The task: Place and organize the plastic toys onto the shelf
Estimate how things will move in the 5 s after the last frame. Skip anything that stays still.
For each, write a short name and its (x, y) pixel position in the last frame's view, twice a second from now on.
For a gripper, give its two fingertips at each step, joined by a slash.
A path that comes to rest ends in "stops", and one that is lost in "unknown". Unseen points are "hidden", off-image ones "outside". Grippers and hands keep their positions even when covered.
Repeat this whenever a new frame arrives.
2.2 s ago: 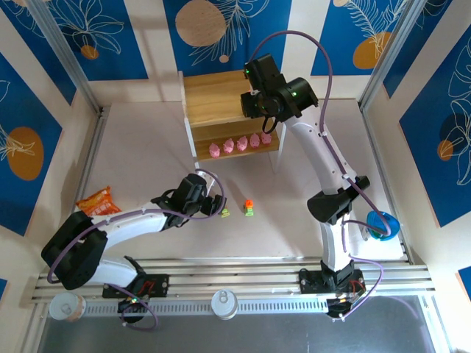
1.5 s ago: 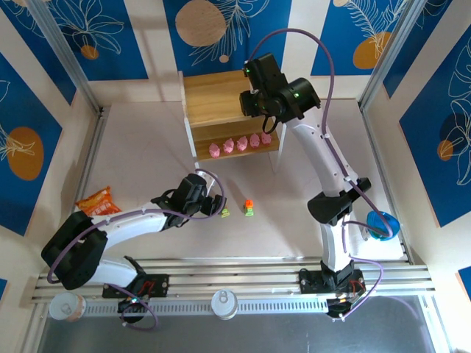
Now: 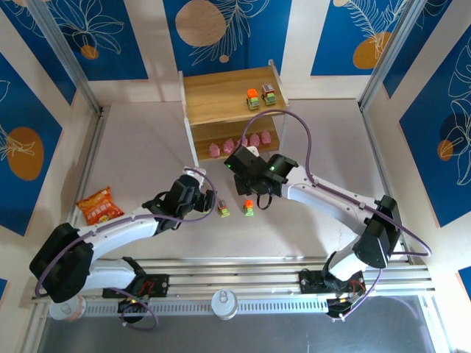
robot's right gripper: (243, 183)/(256, 179) (243, 195)/(256, 193) (242, 204)/(255, 202) (243, 209)/(256, 208) (243, 210)/(254, 208) (244, 210)/(254, 209) (245, 211)/(255, 210) (248, 212)/(256, 211) (246, 194)/(255, 193) (246, 177)/(254, 175) (241, 150)/(249, 148)

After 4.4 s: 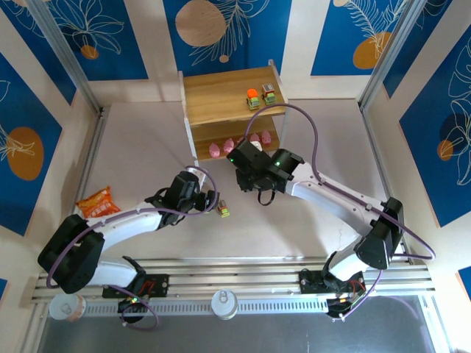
robot's right gripper: (246, 179)/(254, 177) (242, 153)/(250, 151) (235, 126)/(244, 124) (238, 109)/(247, 107) (236, 109)/(245, 106) (235, 107)/(245, 105) (233, 108)/(245, 105) (232, 106)/(245, 102) (236, 123)/(250, 118) (231, 168)/(243, 163) (230, 186)/(242, 182)

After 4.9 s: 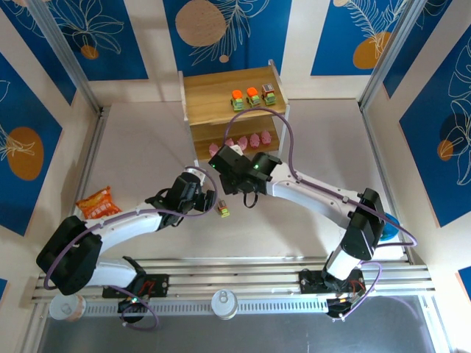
robot's left gripper: (193, 188)/(212, 193) (191, 193)/(207, 196) (193, 203)/(205, 204) (198, 203)/(211, 204) (196, 201)/(209, 201) (195, 206)/(208, 206) (197, 207)/(209, 207) (202, 207)/(209, 207) (203, 198)/(210, 198) (209, 181)/(217, 181) (216, 160)/(224, 160)
robot's right gripper: (229, 182)/(241, 178) (241, 195)/(252, 192) (260, 196)/(270, 194) (266, 197)/(275, 196) (266, 197)/(275, 196) (268, 199)/(277, 198) (270, 198)/(278, 197) (272, 199)/(280, 198) stops

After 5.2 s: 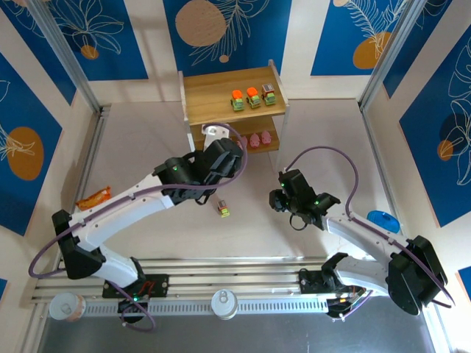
robot's left gripper: (218, 150)/(227, 151) (218, 124)/(228, 125) (214, 106)/(224, 106) (218, 103)/(227, 103) (216, 103)/(228, 103) (216, 103)/(229, 104) (201, 110)/(216, 110) (179, 148)/(201, 152) (174, 173)/(198, 178) (174, 184)/(198, 189) (171, 185)/(195, 189)
robot's right gripper: (274, 196)/(282, 196) (274, 197)/(282, 196) (273, 197)/(281, 197) (273, 197)/(280, 197) (272, 198)/(280, 198) (272, 198)/(280, 198) (267, 198)/(277, 197) (249, 204)/(261, 201) (231, 212)/(245, 207) (221, 212)/(234, 207) (219, 207)/(230, 203)

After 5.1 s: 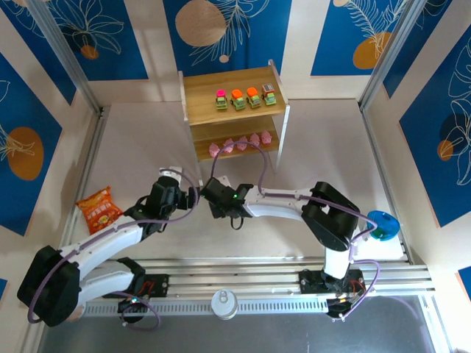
robot's left gripper: (170, 185)/(194, 188) (166, 188)/(189, 188) (169, 188)/(191, 189) (173, 188)/(194, 189) (176, 186)/(197, 188) (182, 187)/(204, 192) stops
robot's right gripper: (218, 206)/(229, 202) (218, 206)/(228, 202) (219, 205)/(224, 202) (220, 195)/(226, 193) (215, 171)/(221, 168) (206, 140)/(213, 137) (195, 116)/(202, 113) (196, 102)/(204, 99) (198, 100)/(205, 98) (198, 99)/(208, 96) (197, 97)/(209, 93)

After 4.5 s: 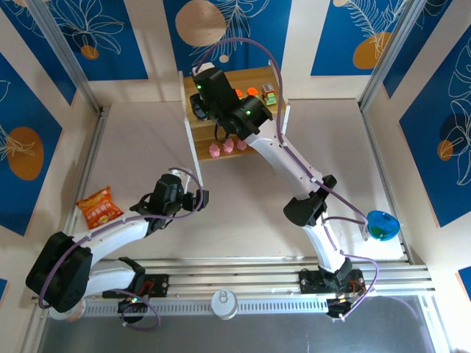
robot's left gripper: (185, 188)/(206, 192) (185, 188)/(206, 192) (183, 187)/(205, 192) (176, 180)/(201, 185) (160, 182)/(187, 184) (142, 180)/(171, 180) (134, 175)/(162, 175) (142, 171)/(166, 173) (145, 168)/(169, 171) stops
robot's right gripper: (198, 99)/(208, 96) (197, 97)/(209, 93) (202, 92)/(215, 87) (241, 120)/(259, 115) (280, 153)/(307, 151) (301, 160)/(327, 163) (300, 164)/(325, 164) (299, 162)/(322, 160) (294, 162)/(315, 160) (296, 163)/(320, 161) (297, 161)/(320, 160)

